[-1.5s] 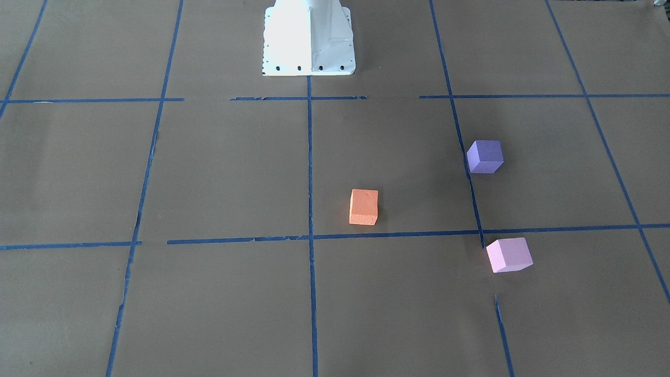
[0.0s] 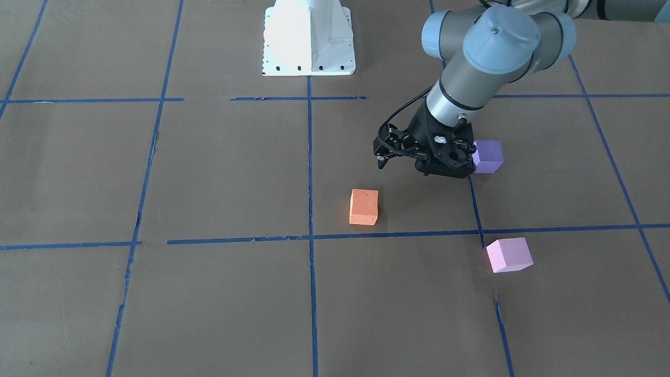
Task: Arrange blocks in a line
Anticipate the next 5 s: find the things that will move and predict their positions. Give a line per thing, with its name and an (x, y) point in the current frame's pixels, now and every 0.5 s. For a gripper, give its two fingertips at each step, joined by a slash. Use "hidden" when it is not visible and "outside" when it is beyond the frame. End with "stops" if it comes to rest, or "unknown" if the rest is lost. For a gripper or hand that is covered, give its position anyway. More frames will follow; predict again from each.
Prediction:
orange block: (364, 207) (364, 207) (364, 207) (364, 207) (364, 207) (364, 207) (368, 210) (381, 211) (422, 207) (462, 204) (485, 202)
robot's left gripper: (419, 174)/(377, 167) (393, 191)/(353, 188) (384, 192)/(346, 190) (381, 198)/(344, 196) (381, 206)/(344, 203) (381, 210)/(346, 207) (376, 213)/(352, 211) (393, 210)/(372, 209) (445, 196)/(425, 196) (484, 203)/(463, 202) (505, 203)/(485, 201)

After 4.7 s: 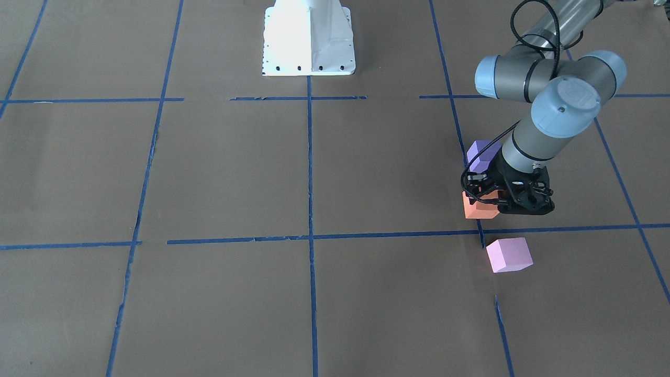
orange block: (481, 202) (489, 202) (497, 201) stops
robot's left gripper: (496, 204)/(475, 203) (507, 202)/(487, 201) (508, 205)/(489, 204) (510, 205)/(491, 205) (521, 204)/(484, 203) (545, 209)/(504, 205) (605, 199)/(562, 195) outside/(640, 172) outside outside outside

